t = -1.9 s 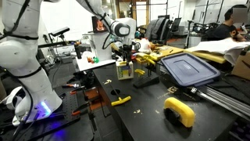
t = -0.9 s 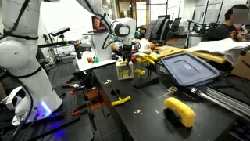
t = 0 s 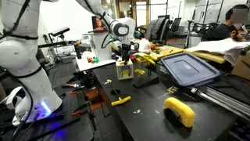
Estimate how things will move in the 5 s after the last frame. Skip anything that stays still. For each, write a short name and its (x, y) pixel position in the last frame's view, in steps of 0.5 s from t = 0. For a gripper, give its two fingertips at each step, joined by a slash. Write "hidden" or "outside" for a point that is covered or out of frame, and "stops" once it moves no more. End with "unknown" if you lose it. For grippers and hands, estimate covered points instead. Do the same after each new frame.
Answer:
small yellow T-handle hex key: (123, 64) (122, 64) (122, 64) (122, 63) (122, 63) (122, 63) (121, 63) (122, 63) (122, 59) (122, 52) (122, 48)
gripper: (126, 65)/(123, 61) (125, 64)/(124, 63) (125, 64)/(124, 62) (124, 63)/(123, 61) (125, 63)/(123, 58) (124, 63)/(122, 59) (123, 63)/(123, 61) (123, 62)/(123, 61) (124, 59)/(123, 58) (124, 53)/(123, 52) (125, 47)/(124, 46)

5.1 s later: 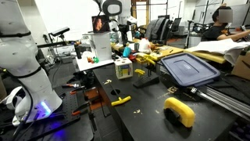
small yellow T-handle hex key: (122, 47) (121, 46) (120, 48) (123, 57) (130, 65) (131, 69) (130, 69) (131, 71) (132, 71) stops
gripper: (125, 47)/(124, 46) (123, 45)/(123, 44) (122, 48)/(122, 47) (125, 57)/(125, 56) (133, 65)/(134, 64) (134, 69)/(134, 68) (133, 69)/(134, 68) (133, 71)/(134, 70) (135, 71)/(136, 70) stops

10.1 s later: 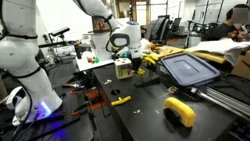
gripper: (136, 73)/(138, 72) (134, 78)/(139, 73) (132, 79)/(139, 72) (133, 73)/(139, 66) (134, 68)/(140, 60) (136, 64)/(142, 56) (136, 64)/(141, 56) (132, 63)/(137, 55) (131, 63)/(137, 57) (137, 65)/(143, 58) (137, 66)/(142, 59)

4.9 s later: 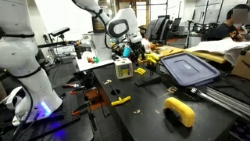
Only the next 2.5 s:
gripper: (138, 66)/(144, 59) (132, 60)/(137, 55) (123, 54)/(125, 51) (119, 49)/(117, 48) (117, 45)/(112, 45) (124, 44)/(118, 44)

